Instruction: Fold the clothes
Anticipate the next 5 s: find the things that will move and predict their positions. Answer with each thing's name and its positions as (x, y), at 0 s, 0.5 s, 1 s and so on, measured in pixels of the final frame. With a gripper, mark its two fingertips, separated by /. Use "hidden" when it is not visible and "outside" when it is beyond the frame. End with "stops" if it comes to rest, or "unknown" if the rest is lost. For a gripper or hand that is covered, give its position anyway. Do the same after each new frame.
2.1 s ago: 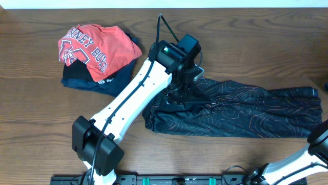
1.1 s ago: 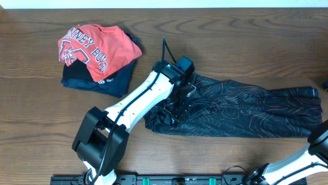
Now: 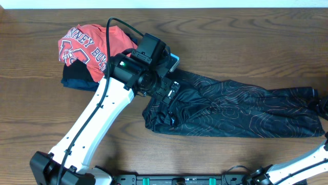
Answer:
dark line-patterned garment: (223, 109) (223, 109) (235, 106) (227, 106) (226, 106) (224, 106) stops
robot's right gripper: (310, 107)/(317, 112) (312, 110)/(312, 110) (324, 88)/(324, 88) (301, 92)/(301, 92) (283, 97)/(283, 97) (289, 93)/(290, 94) (281, 107)/(281, 107) (272, 119)/(272, 119) (286, 103)/(286, 103) (279, 104)/(279, 104) (275, 103)/(275, 103)

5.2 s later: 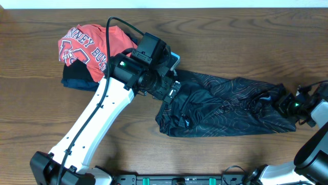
robot's right gripper: (274, 105)/(274, 105) (266, 119)/(266, 119) (286, 109)/(286, 109) (270, 104)/(270, 104) (269, 76)/(269, 76) (264, 97)/(268, 102) (267, 93)/(271, 99) (266, 103)/(270, 108) (263, 104)/(266, 108) (261, 91)/(261, 91) (259, 78)/(260, 80)

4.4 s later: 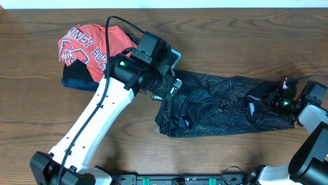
robot's right gripper: (261, 95)/(261, 95) (259, 79)/(260, 81) (264, 96)/(264, 96) (249, 90)/(249, 90) (264, 110)/(264, 110) (257, 127)/(257, 127) (271, 107)/(271, 107) (265, 118)/(265, 118) (261, 119)/(261, 119) (268, 111)/(268, 111) (255, 125)/(255, 125)

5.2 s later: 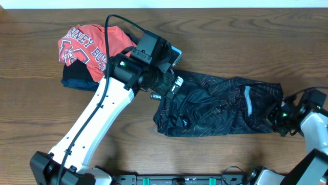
robot's right gripper: (259, 119)/(259, 119) (268, 112)/(268, 112) (267, 115)/(267, 115) (260, 122)/(260, 122) (271, 119)/(271, 119) (267, 131)/(267, 131) (277, 110)/(284, 121) (280, 96)/(292, 105) (282, 103)/(295, 112) (277, 106)/(285, 112) (288, 110)/(288, 110)

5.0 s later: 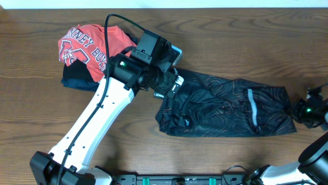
dark line-patterned garment: (222, 107) (226, 106) (219, 106) (210, 106) stops
robot's left gripper: (158, 72)/(180, 87) (158, 71)/(181, 87) (158, 71)/(181, 87) (158, 71)/(181, 87) (158, 71)/(181, 87) (158, 71)/(181, 87) (159, 71)/(181, 86) (158, 72)/(180, 87) (158, 73)/(180, 89) (139, 80)/(163, 91) (150, 91)/(171, 99)
robot's right gripper: (288, 110)/(288, 110) (286, 105)/(286, 105) (247, 95)/(247, 95) (228, 101)/(229, 101) (237, 97)/(239, 98) (234, 107)/(234, 107) (235, 98)/(235, 98) (233, 129)/(233, 129) (234, 113)/(234, 113) (232, 131)/(232, 131) (236, 103)/(236, 103)

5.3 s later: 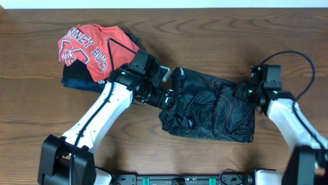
dark line-patterned garment: (207, 106) (207, 106) (207, 106) (208, 106) (209, 107) (200, 104) (203, 109) (219, 116) (226, 117) (222, 113) (216, 108)
robot's left gripper: (154, 94)/(174, 103) (158, 96)/(177, 103) (166, 96)/(182, 104) (181, 103)/(191, 110) (186, 106)/(188, 106) (170, 98)/(170, 99) (197, 102)/(197, 103) (226, 119)/(226, 120) (229, 117)/(230, 117) (213, 113)/(214, 114) (194, 97)/(195, 97)
robot's right gripper: (237, 90)/(237, 90) (237, 85)/(237, 85) (238, 99)/(238, 99) (239, 98)/(239, 98) (239, 98)/(239, 98) (263, 92)/(263, 92) (267, 90)/(267, 90) (267, 91)/(267, 91) (271, 104)/(271, 104) (253, 110)/(253, 110) (240, 112)/(240, 112)

